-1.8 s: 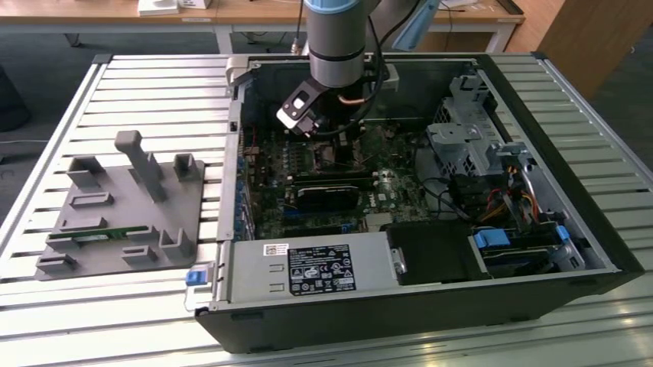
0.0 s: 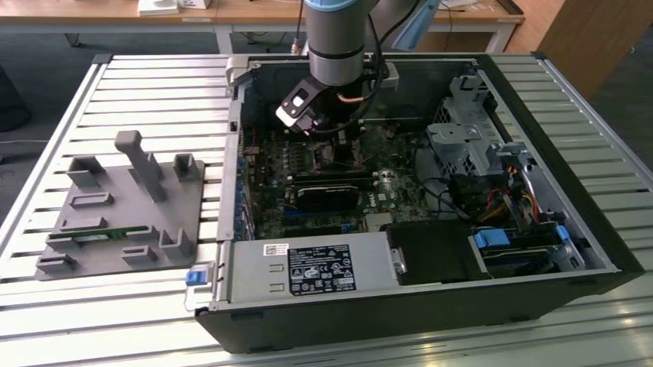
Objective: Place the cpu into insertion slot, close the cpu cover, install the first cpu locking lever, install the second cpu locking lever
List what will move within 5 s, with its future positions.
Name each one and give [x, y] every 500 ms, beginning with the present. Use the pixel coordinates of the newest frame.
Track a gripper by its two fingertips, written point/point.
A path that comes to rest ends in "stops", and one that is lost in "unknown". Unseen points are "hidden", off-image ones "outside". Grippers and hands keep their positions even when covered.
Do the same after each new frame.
gripper: [340, 172]/[337, 155] [339, 173]/[336, 155] [339, 173]/[336, 156] [339, 174]/[336, 156] [339, 175]/[335, 154] [339, 174]/[335, 153] [340, 170]/[336, 150] [339, 167]/[336, 150] [338, 163]/[336, 154] [337, 158]/[336, 157] [337, 157]/[337, 157]

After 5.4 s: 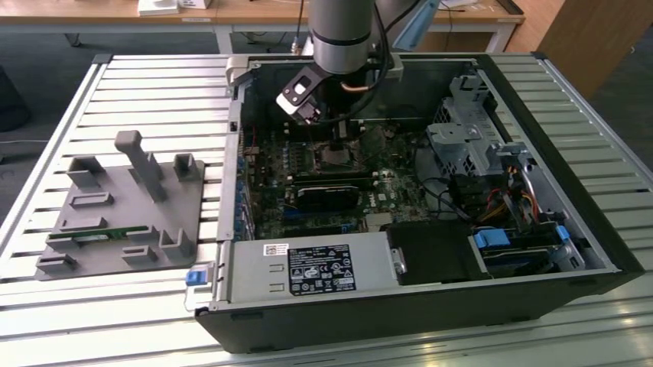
gripper: [337, 157]/[337, 157] [337, 156]/[337, 155] [337, 154]/[337, 154] [337, 151]/[337, 151] [337, 151]/[337, 150] [337, 146]/[337, 145] [338, 136]/[338, 136] [338, 131]/[338, 131] [339, 133]/[339, 133] [339, 135]/[339, 135] [346, 135]/[346, 134]

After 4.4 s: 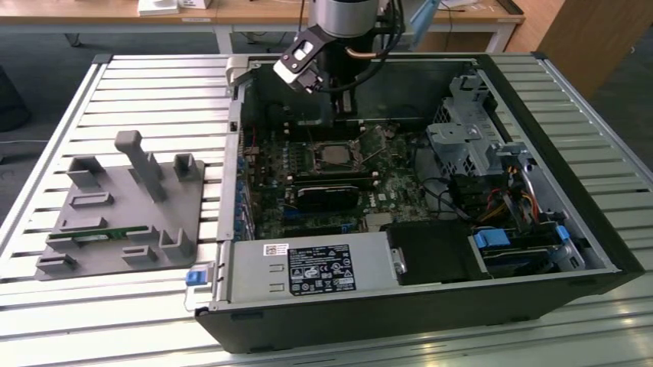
gripper: [339, 135]/[339, 134] [344, 135]/[344, 135] [355, 134]/[355, 134] [362, 134]/[362, 134] [366, 135]/[366, 135] [372, 136]/[372, 135] [376, 136]/[376, 136] [379, 137]/[379, 136] [381, 137]/[381, 137] [386, 137]/[386, 137] [388, 138]/[388, 137]

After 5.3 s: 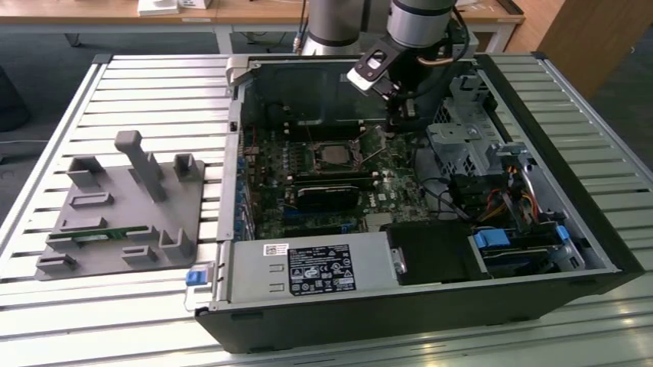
metal CPU socket cover: [371, 144] [371, 144] [371, 144] [371, 143] [368, 142] [365, 141] [361, 140] [357, 139] [352, 140] [343, 144] [338, 149]
gripper: [391, 138]/[391, 137] [395, 138]/[395, 137] [395, 140]/[395, 140] [393, 142]/[393, 141] [387, 143]/[387, 142] [382, 143]/[382, 143] [377, 144]/[376, 143] [370, 144]/[370, 144] [366, 145]/[366, 144] stops

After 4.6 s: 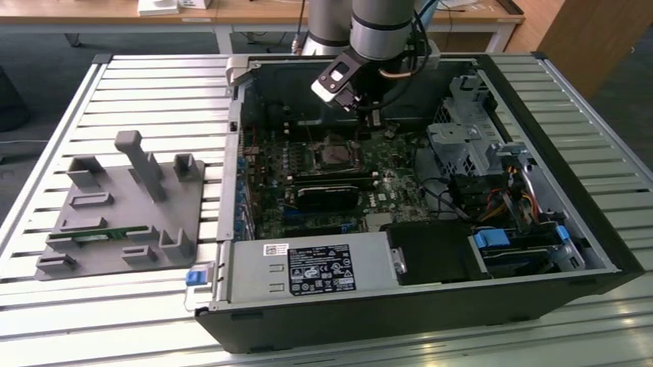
gripper: [363, 146]/[363, 146] [362, 148]/[362, 148] [355, 150]/[355, 149] [352, 150]/[351, 150] [349, 152]/[349, 152] [339, 155]/[339, 154] [336, 157]/[336, 157] [331, 158]/[331, 158] [326, 160]/[326, 159] stops

